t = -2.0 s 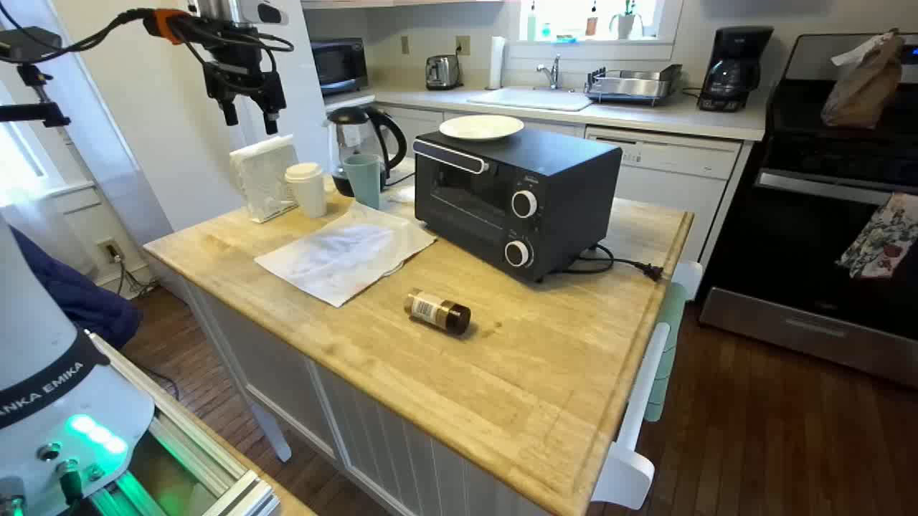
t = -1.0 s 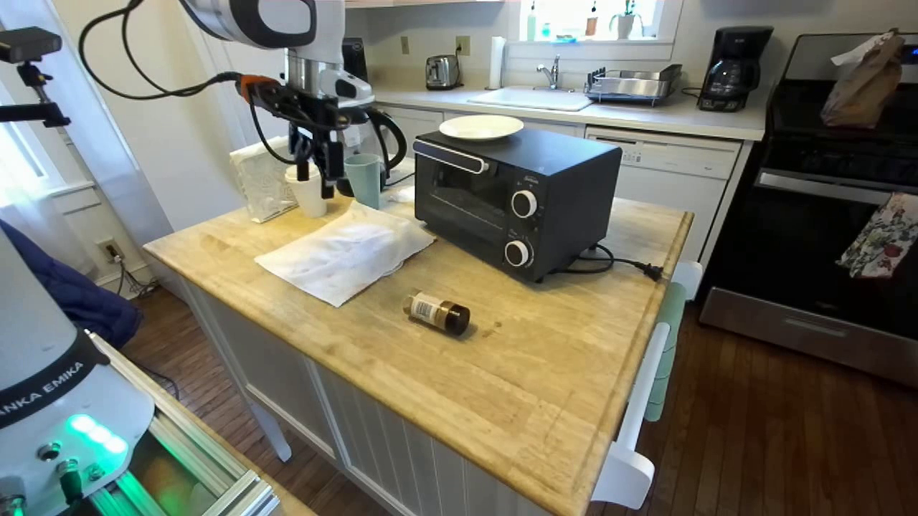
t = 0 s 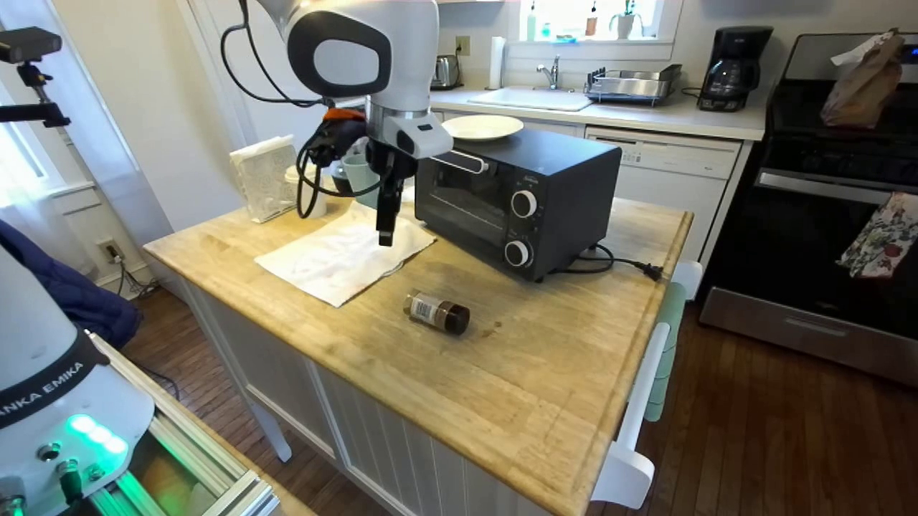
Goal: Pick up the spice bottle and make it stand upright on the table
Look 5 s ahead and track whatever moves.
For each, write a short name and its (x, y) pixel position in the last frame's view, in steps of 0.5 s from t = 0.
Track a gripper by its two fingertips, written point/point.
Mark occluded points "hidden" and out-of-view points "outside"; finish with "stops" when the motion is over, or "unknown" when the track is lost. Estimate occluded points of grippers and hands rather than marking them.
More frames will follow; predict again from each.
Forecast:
spice bottle with dark cap: (436, 312) (436, 312) (436, 312) (436, 312) (445, 307) (454, 306) (460, 294) (457, 275) (449, 269) (442, 263) (438, 261)
gripper: (386, 244)/(391, 216) (412, 275)/(432, 244) (421, 303)/(457, 274) (415, 308)/(450, 282) (425, 313)/(443, 299) (433, 316)/(450, 303) (441, 304)/(459, 292) (437, 290)/(456, 277) (424, 290)/(444, 279) (427, 280)/(448, 268) (428, 280)/(448, 267)

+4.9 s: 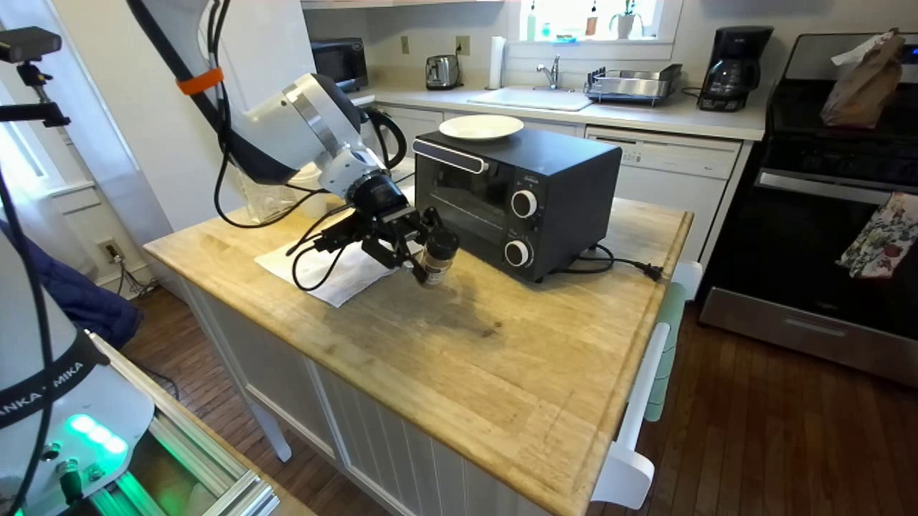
spice bottle with dark cap: (436, 258) (443, 268) (452, 269) (458, 270) (444, 274) (422, 288) (426, 285) (431, 282) (436, 278) (447, 266) (446, 262)
gripper: (428, 276)/(449, 264) (434, 285)/(451, 272) (443, 290)/(458, 277) (444, 287)/(458, 275) (428, 286)/(442, 278) (396, 299)/(415, 288) (405, 306)/(431, 288) (431, 304)/(452, 282) (453, 295)/(465, 282) (465, 277)/(478, 264) (460, 266)/(475, 254)

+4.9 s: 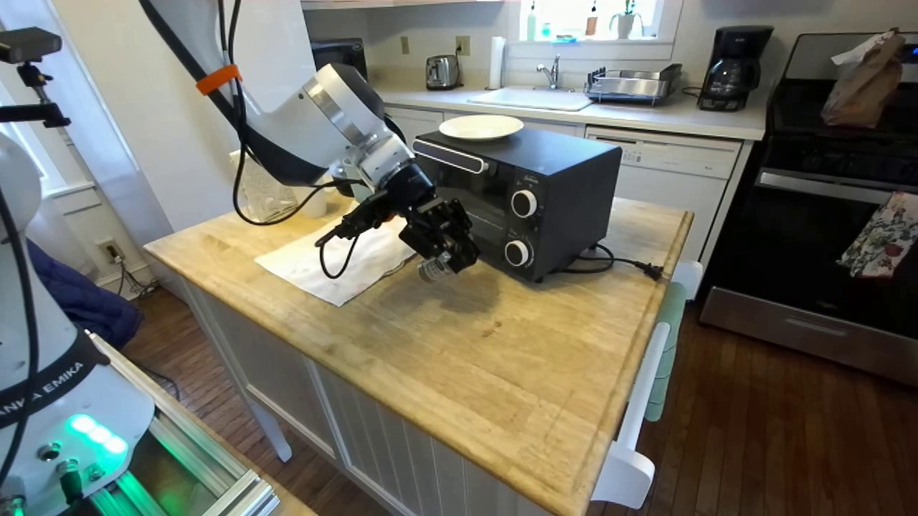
spice bottle with dark cap: (446, 261) (445, 264) (445, 267) (446, 272) (447, 277) (452, 278) (456, 279) (454, 281) (447, 285) stops

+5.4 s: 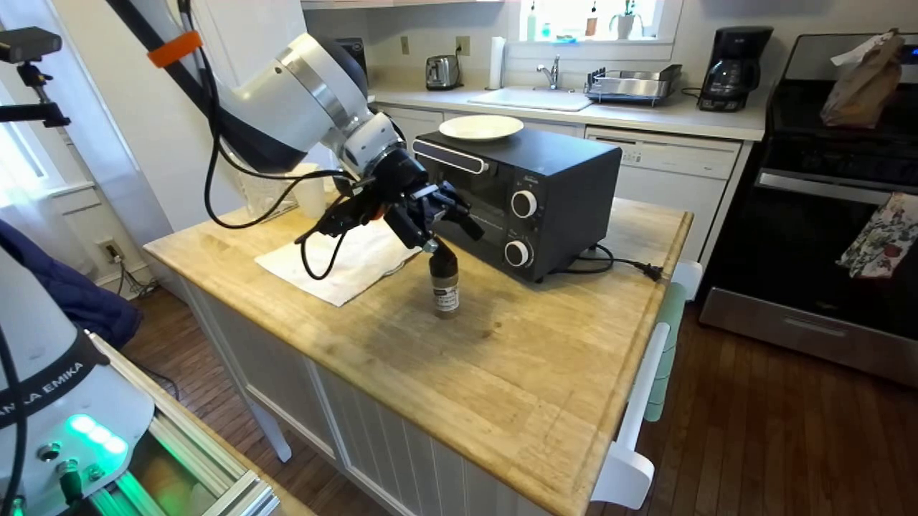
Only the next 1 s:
gripper: (452, 257)/(480, 235) (464, 252)/(480, 225) (448, 274)/(461, 243)

